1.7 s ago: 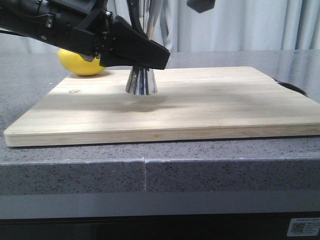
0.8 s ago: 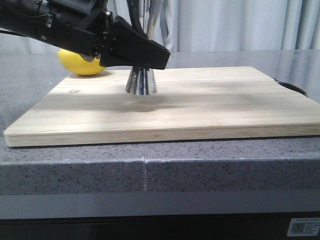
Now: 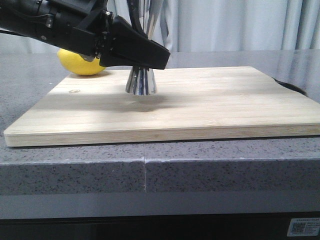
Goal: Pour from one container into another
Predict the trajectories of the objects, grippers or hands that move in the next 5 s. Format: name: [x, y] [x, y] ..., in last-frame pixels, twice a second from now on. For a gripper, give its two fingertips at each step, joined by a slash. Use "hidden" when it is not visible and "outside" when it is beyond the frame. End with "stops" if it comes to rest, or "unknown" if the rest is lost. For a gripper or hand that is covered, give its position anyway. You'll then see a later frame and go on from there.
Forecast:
small glass beaker: hidden [245, 2] [245, 28] [235, 54] [232, 63] stops
robot's right gripper: outside [226, 3]/outside [226, 31]/[244, 27] [215, 54]/[232, 51] [212, 65]/[229, 61] [212, 67]/[228, 63] [210, 67]/[226, 63] [210, 67]/[226, 63] [210, 68]/[226, 64] [208, 72]/[228, 66] [207, 72]/[229, 66]

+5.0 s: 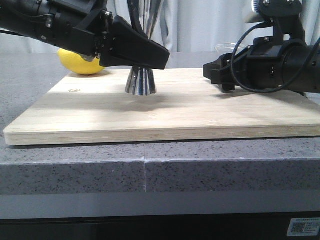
steel jigger: [143, 46] [143, 46] [143, 46] [143, 46] [144, 44] [140, 41] [125, 36] [118, 36] [118, 40] [118, 44] [118, 46]
robot's left gripper: [164, 57]/[164, 58] [164, 57]/[164, 58] [164, 57]/[164, 58] [164, 57]/[164, 58] [164, 56]/[164, 58] [158, 47]/[158, 49] [136, 39]/[137, 40] [137, 47]/[138, 48] [137, 49]/[138, 51] [137, 51]/[138, 53] [137, 55]/[138, 56]
robot's right gripper: [207, 72]/[229, 66] [214, 76]/[237, 70] [226, 57]/[251, 50] [242, 29]/[269, 23] outside outside stops

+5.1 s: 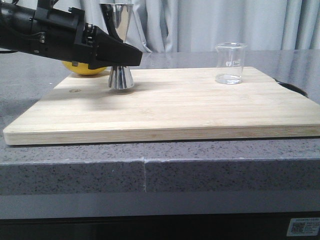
steel jigger: [118, 46] [119, 50] [119, 50] [119, 51] [119, 52] stops
robot's left gripper: [137, 55]/[138, 56] [137, 58]/[139, 60] [138, 59]/[139, 61] [138, 59]/[139, 61] [137, 60]/[139, 62] [137, 62]/[139, 64] [138, 63]/[140, 65] [138, 63]/[139, 65] [138, 64]/[140, 66] [138, 65]/[140, 69] [138, 65]/[140, 70]

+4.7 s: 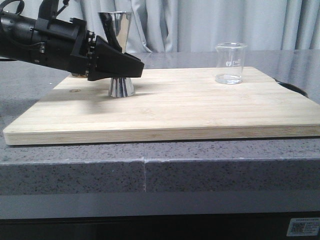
robot's left gripper: [138, 65]/[140, 69] [138, 65]/[140, 70] [138, 65]/[140, 70] [138, 69]/[139, 73] [131, 64]/[133, 68] [123, 65]/[124, 69] [110, 52]/[110, 55] [100, 53]/[100, 56] [76, 22]/[76, 23] outside outside

